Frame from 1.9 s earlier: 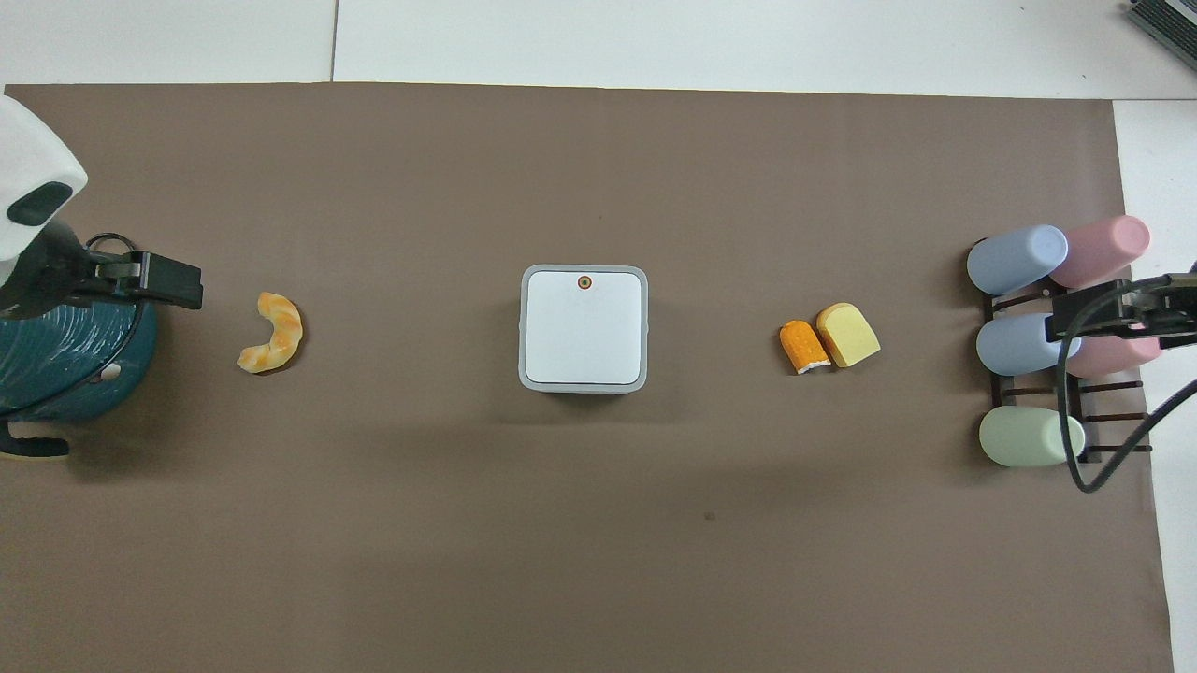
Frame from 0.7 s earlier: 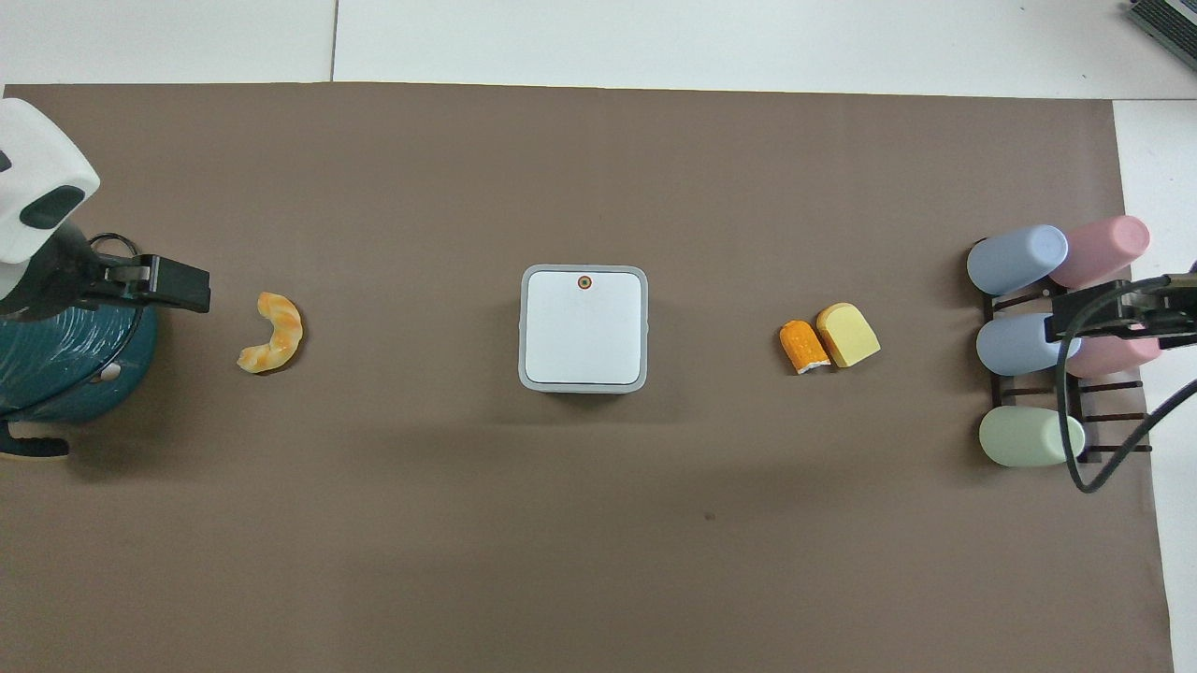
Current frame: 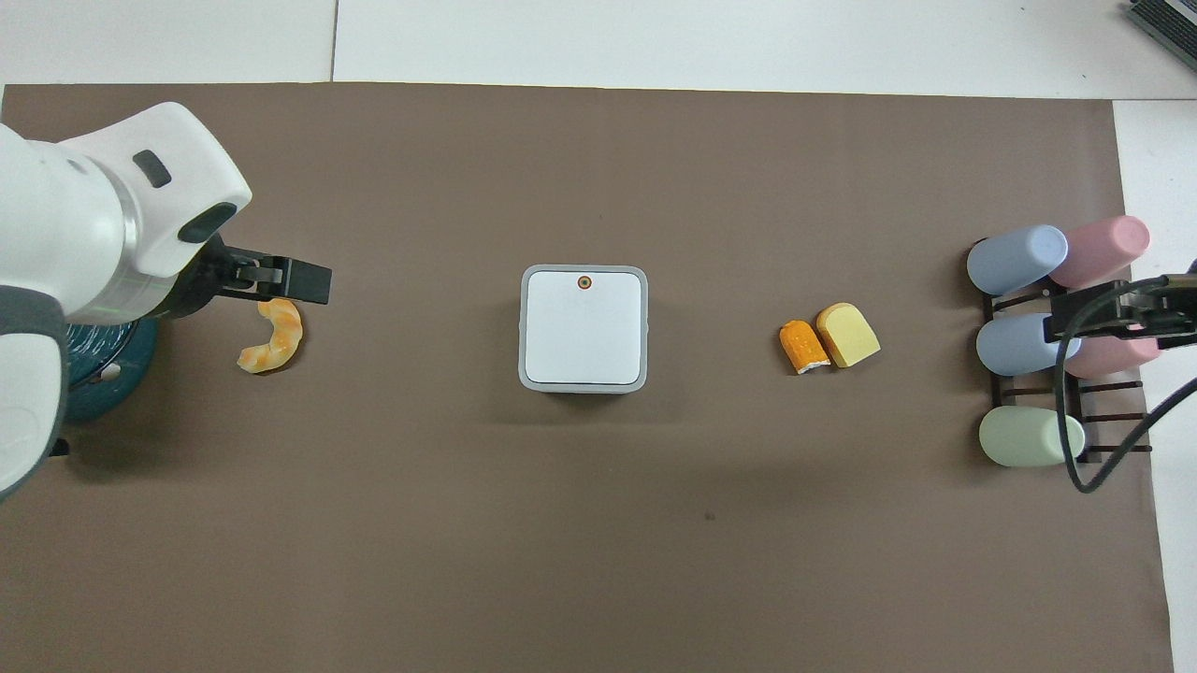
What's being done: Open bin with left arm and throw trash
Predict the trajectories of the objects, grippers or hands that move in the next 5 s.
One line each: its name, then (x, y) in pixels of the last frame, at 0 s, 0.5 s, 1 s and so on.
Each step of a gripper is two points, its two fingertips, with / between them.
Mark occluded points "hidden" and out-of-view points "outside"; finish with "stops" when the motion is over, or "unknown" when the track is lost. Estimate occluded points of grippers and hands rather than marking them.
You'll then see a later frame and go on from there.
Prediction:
robot's left gripper: (316, 284)/(213, 272) (434, 270)/(340, 266) (521, 278)/(473, 280) (529, 262)/(528, 262) (544, 254)/(543, 254) (595, 274)/(594, 274) (598, 281)/(596, 281) (601, 293)/(600, 293) stops

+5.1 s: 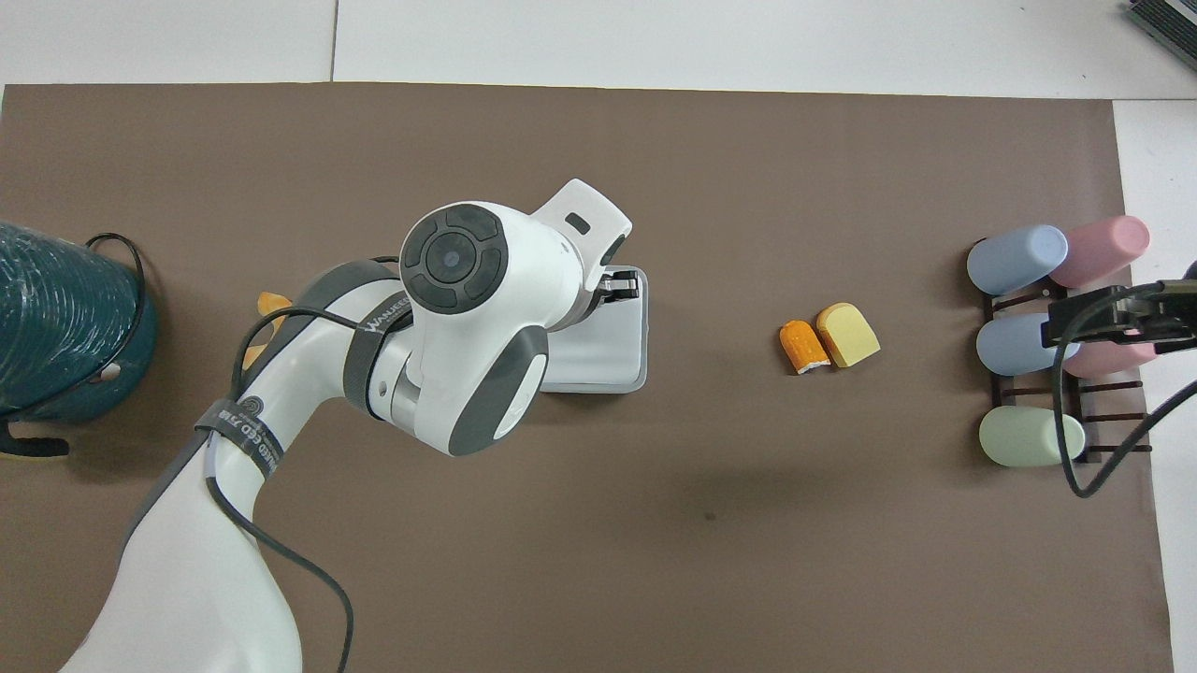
curved yellow-orange peel: (275, 335) hidden hidden (275, 335) (275, 335) (275, 335) (275, 335) (275, 335) (275, 336) (272, 333) (297, 296)
yellow food chunk: (847, 335) (847, 335) (847, 335) (847, 335) (847, 334) (841, 325) (811, 286) (689, 282) (607, 314) (592, 329) (613, 305)
robot's left gripper: (598, 291)/(597, 291) (577, 310)/(576, 310) (489, 314)/(488, 315) (218, 265)/(217, 265) (209, 266)/(147, 266) (249, 282)/(169, 278) (291, 318)/(223, 313) (299, 329)/(243, 325) (299, 337)/(267, 334) (292, 326)/(287, 325) (298, 279)/(293, 279)
robot's right gripper: (1156, 340)/(1051, 335) (1153, 314)/(1048, 311) (1031, 276)/(942, 283) (919, 286)/(849, 298) (885, 318)/(831, 332) (852, 322)/(844, 324) (850, 276)/(847, 276) (690, 264)/(686, 263) (609, 296)/(605, 295) (615, 317)/(572, 308) (701, 267)/(632, 254)

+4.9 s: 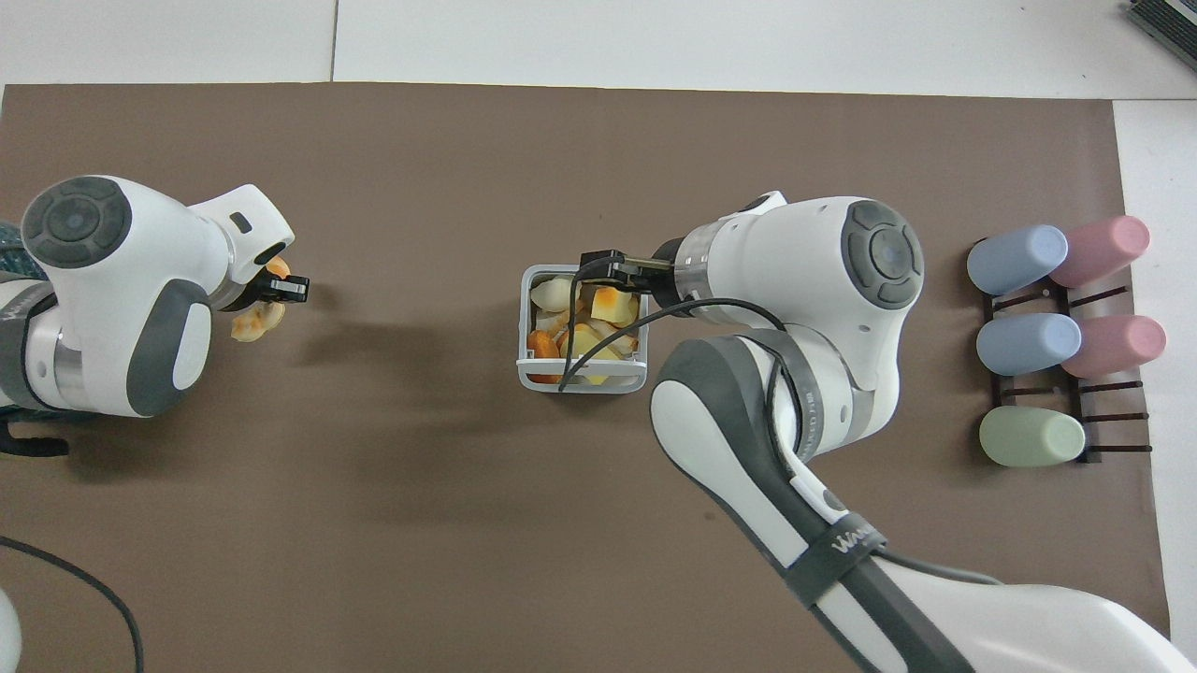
curved yellow-orange peel: (260, 301) (401, 281) (505, 295) (574, 313) (574, 323) hidden hidden hidden (598, 340) (592, 338) (589, 336)
orange food piece: hidden (804, 346) (804, 346) (804, 346) (803, 344) (805, 321) (806, 314) (806, 314) (806, 314) (806, 313) (760, 278)
robot's left gripper: (279, 292)/(274, 291) (425, 259)/(420, 260) (546, 262)/(541, 263) (585, 282)/(580, 284) (606, 280)/(569, 295) (620, 291)/(578, 307) (606, 293)/(563, 309) (607, 287)/(563, 303) (619, 278)/(575, 294) (612, 292)/(567, 307) (444, 240)/(395, 255)
robot's right gripper: (659, 292)/(591, 277) (798, 248)/(731, 255) (847, 294)/(789, 324) (835, 329)/(781, 360) (816, 343)/(791, 358) (814, 321)/(789, 333) (819, 317)/(793, 329) (819, 317)/(793, 329) (819, 317)/(793, 329) (819, 317)/(793, 329) (793, 287)/(764, 296)

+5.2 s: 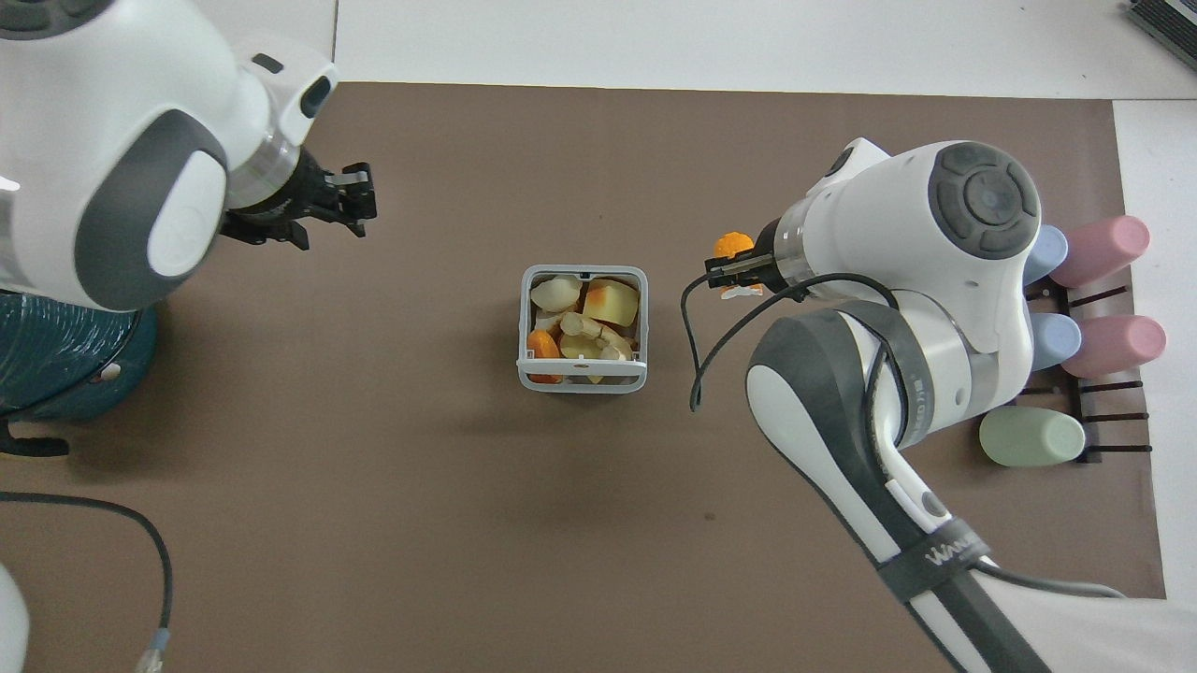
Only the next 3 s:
orange food piece: (739, 262) (633, 270) (587, 286) (577, 304) (570, 326) stops
robot's left gripper: (363, 226)/(311, 239) (173, 226)/(116, 228) (149, 242)/(59, 241) (163, 253)/(57, 252) (163, 253)/(57, 251) (174, 268)/(71, 266) (181, 264)/(78, 261)
robot's right gripper: (753, 271)/(722, 277) (634, 269)/(603, 269) (600, 298)/(569, 298) (594, 312)/(564, 313) (601, 327)/(555, 329) (621, 314)/(549, 315) (761, 217)/(681, 215)

